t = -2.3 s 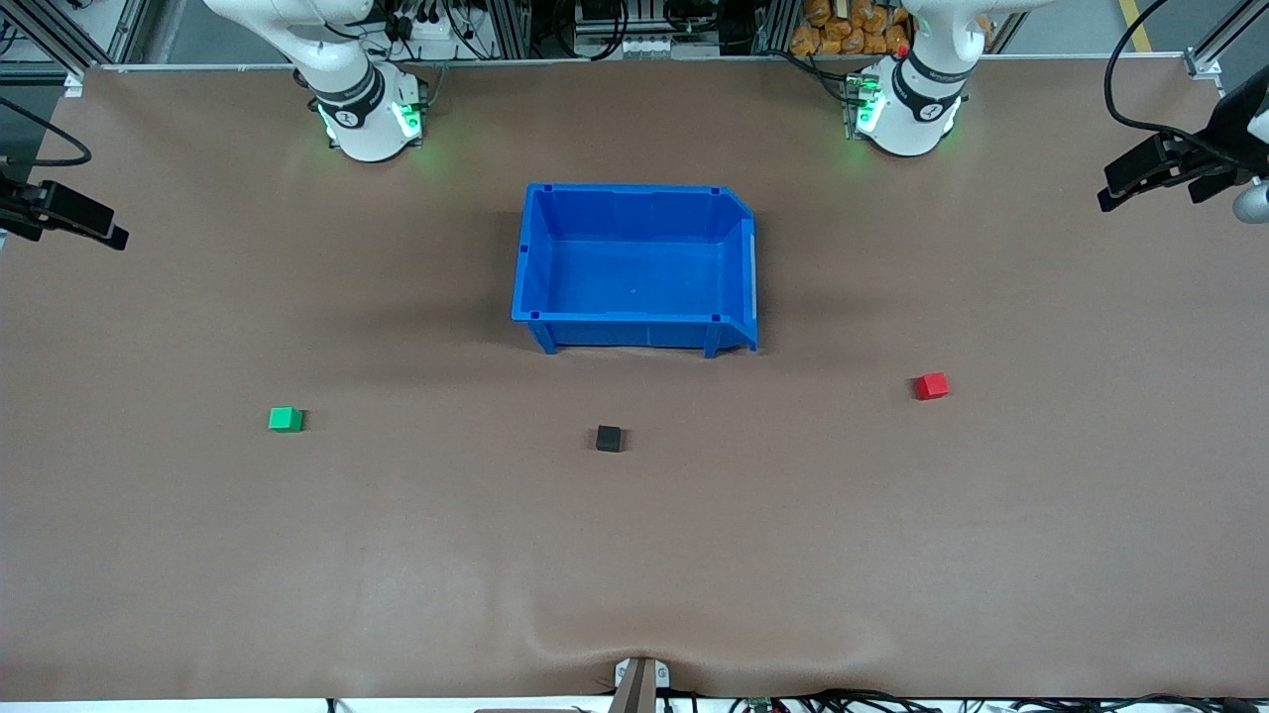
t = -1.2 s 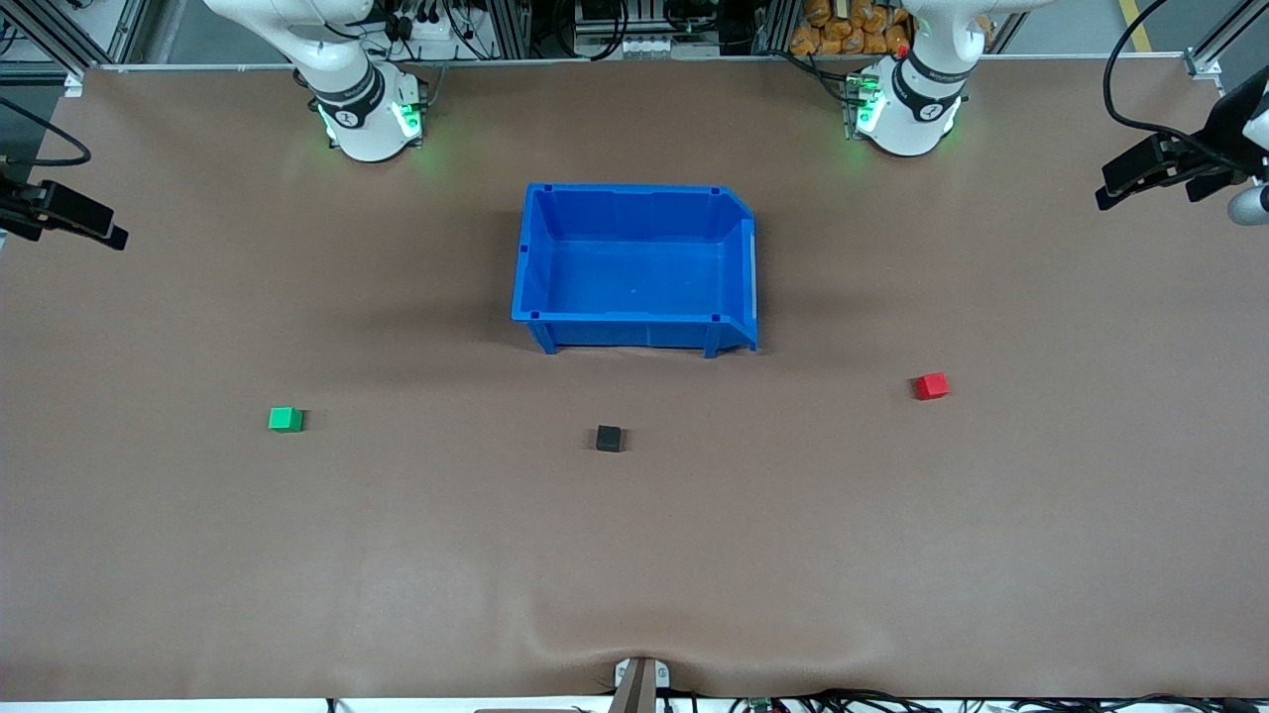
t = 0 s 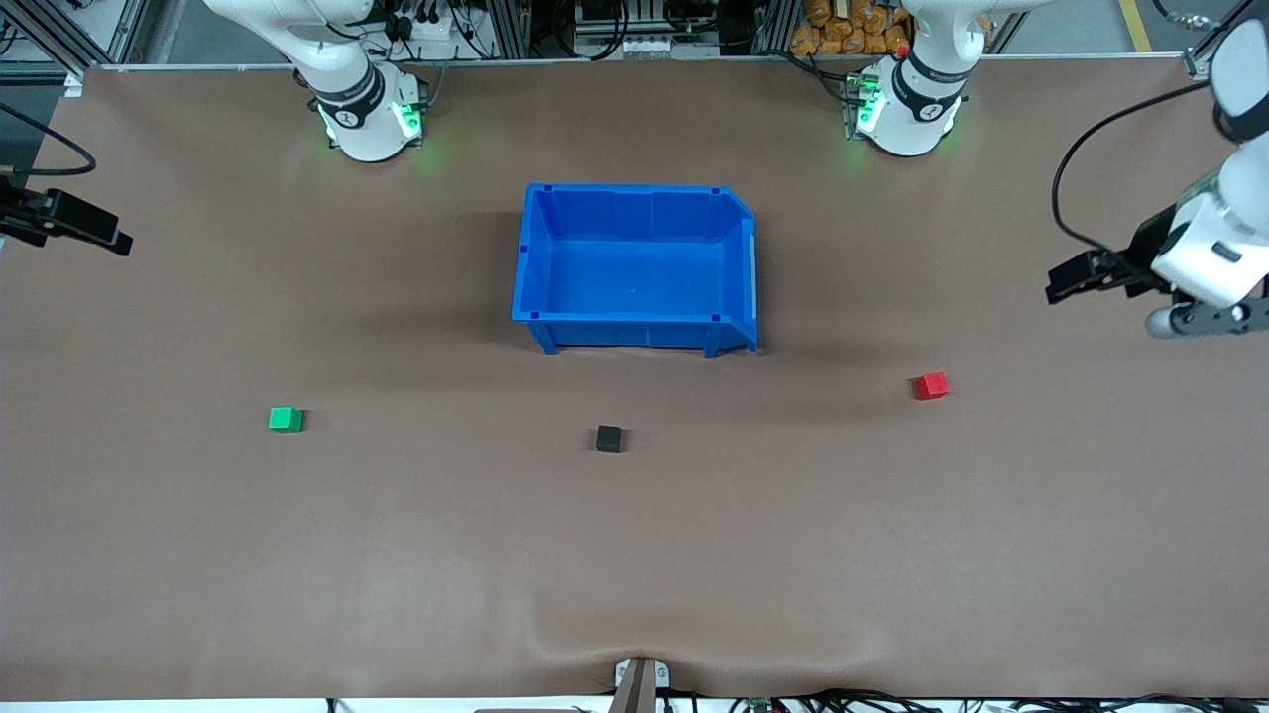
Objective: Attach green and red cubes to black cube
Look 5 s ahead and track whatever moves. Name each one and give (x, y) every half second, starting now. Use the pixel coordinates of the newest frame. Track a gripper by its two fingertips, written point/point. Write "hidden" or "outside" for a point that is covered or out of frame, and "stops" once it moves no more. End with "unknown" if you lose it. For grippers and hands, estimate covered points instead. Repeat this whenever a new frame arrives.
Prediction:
red cube: (932, 386) (932, 386) (932, 386) (932, 386) (932, 386) (932, 386) (932, 386) (929, 386) (931, 398) (920, 418) (876, 434)
robot's left gripper: (1059, 301)/(1133, 292) (1019, 342)/(1088, 334) (978, 375)/(1038, 361) (949, 393)/(1004, 377) (929, 406)/(977, 390) (921, 401)/(965, 387) (920, 396)/(960, 384) (923, 394)/(952, 385) (932, 403)/(953, 396) (930, 431)/(948, 418) (888, 444)/(901, 427)
robot's right gripper: (49, 239)/(127, 248) (69, 258)/(144, 266) (69, 259)/(145, 267) (112, 300)/(183, 306) (178, 350)/(244, 354) (214, 402)/(274, 406) (224, 427)/(277, 434) (237, 432)/(290, 429) (249, 424)/(300, 415) stops

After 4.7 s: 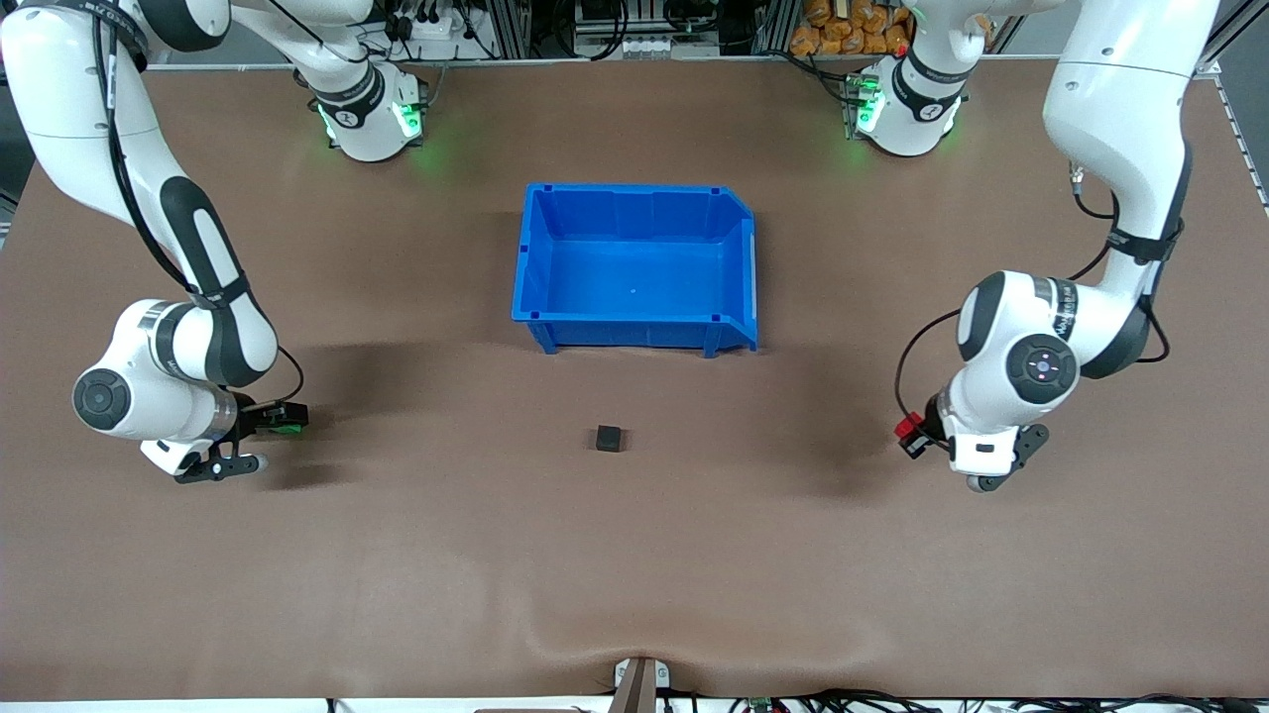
red cube: (908, 428) (850, 439) (804, 450) (760, 448) (721, 450) (691, 456) (665, 449) (640, 440) stops
green cube: (286, 418) (286, 418) (286, 418) (286, 419) (316, 422) (367, 425) (405, 434) (442, 437) (500, 441) (527, 441) (547, 435)
robot's left gripper: (916, 438)/(932, 423) (859, 450)/(870, 431) (816, 459)/(824, 438) (775, 456)/(780, 434) (723, 457)/(724, 435) (701, 465)/(700, 443) (676, 455)/(677, 434) (650, 441)/(652, 421) (649, 447)/(650, 427) stops
robot's right gripper: (253, 426)/(302, 418) (260, 426)/(302, 420) (270, 424)/(297, 420) (275, 422)/(296, 419) (289, 434)/(310, 433) (352, 429)/(372, 435) (396, 432)/(412, 447) (439, 432)/(448, 453) (499, 433)/(505, 454) (522, 433)/(527, 456) (549, 423)/(551, 445)

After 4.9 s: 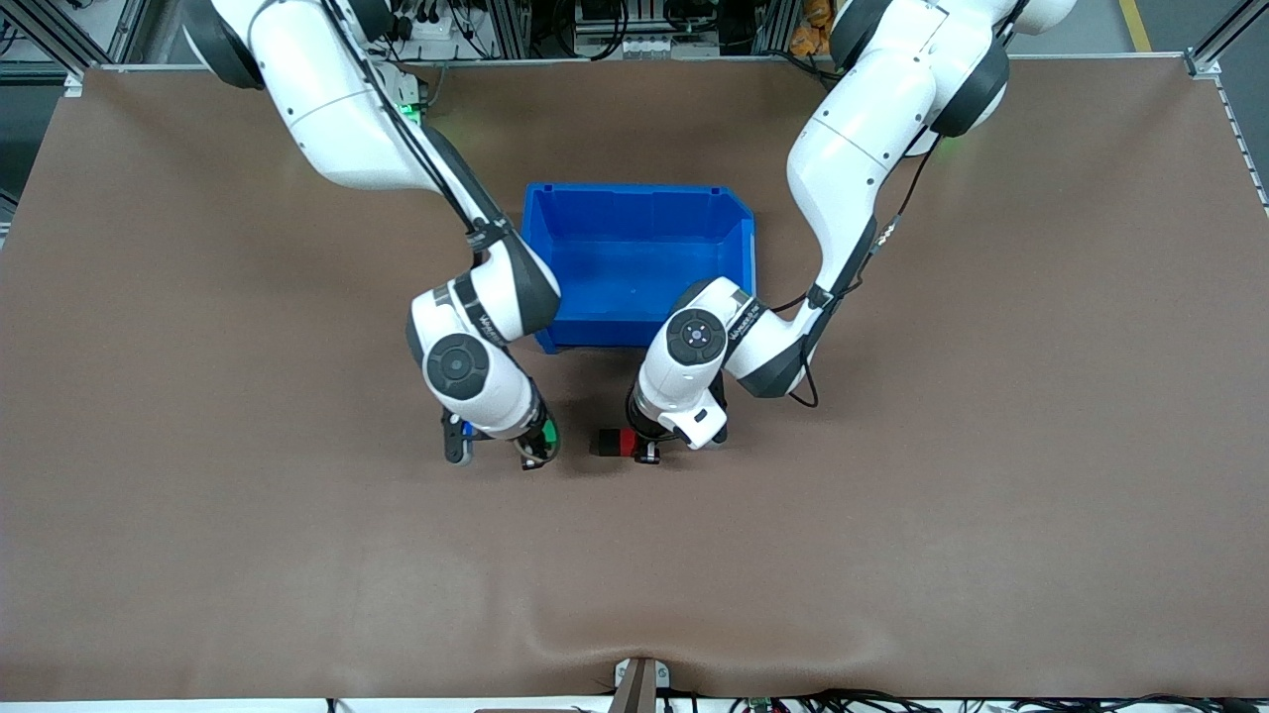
green cube: (545, 434) (561, 444) (567, 442) (581, 439) stops
robot's left gripper: (642, 446)/(641, 425) (643, 444)/(642, 423) (646, 457)/(646, 409) (668, 466)/(672, 413) (706, 475)/(717, 420) (789, 473)/(811, 413) (894, 448)/(928, 392) (955, 399)/(1008, 354) (1027, 378)/(1102, 351) (1045, 349)/(1125, 323) (1058, 347)/(1139, 322)
robot's right gripper: (545, 424)/(547, 446) (561, 434)/(561, 457) (566, 433)/(566, 455) (582, 429)/(582, 450) (586, 428)/(586, 450) (586, 418)/(586, 470) (524, 417)/(538, 472) (442, 412)/(473, 462) (389, 364)/(433, 402) (211, 327)/(265, 347) (108, 277)/(184, 282)

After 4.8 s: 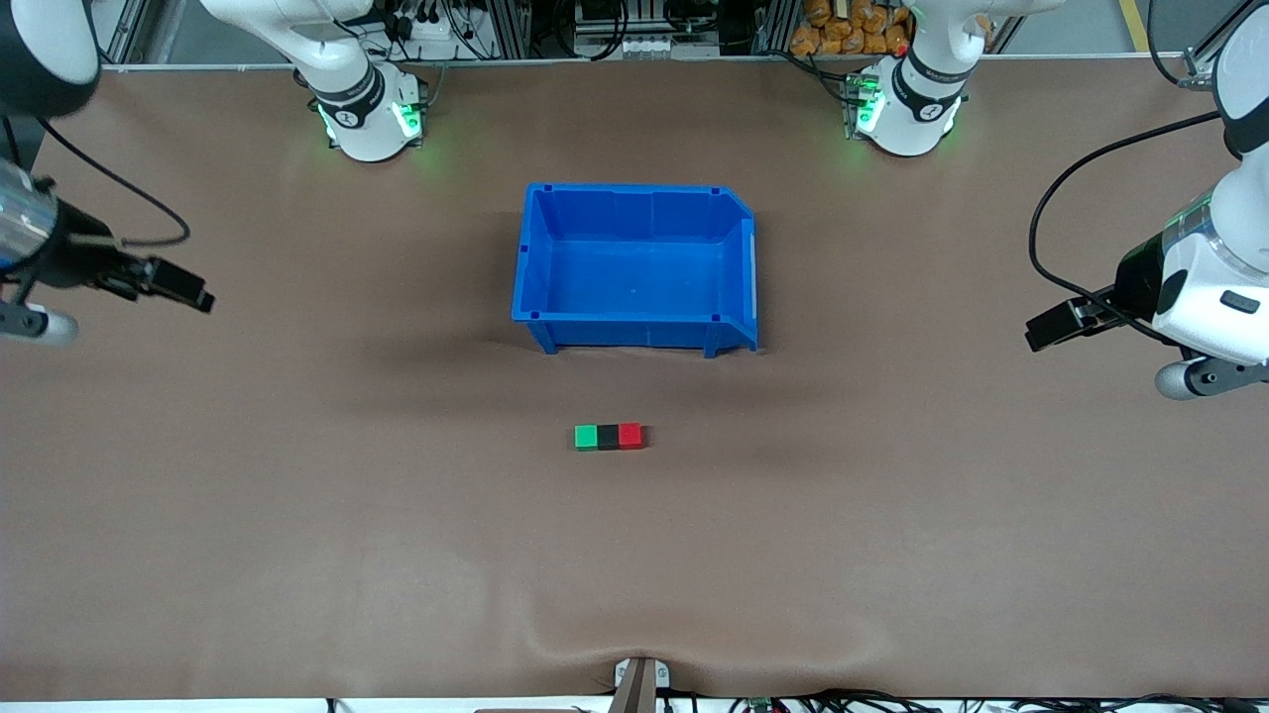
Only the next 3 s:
robot's left gripper: (1043, 347)/(1123, 321) (1110, 338)/(1194, 315) (1119, 278)/(1198, 259) (1074, 206)/(1155, 190) (1052, 202)/(1135, 187) (1059, 200)/(1143, 185) (1061, 187)/(1147, 172)
robot's right gripper: (143, 295)/(210, 306) (77, 269)/(160, 271) (57, 247)/(138, 249) (50, 222)/(128, 227) (45, 214)/(124, 221) (48, 216)/(127, 222) (32, 215)/(112, 221)

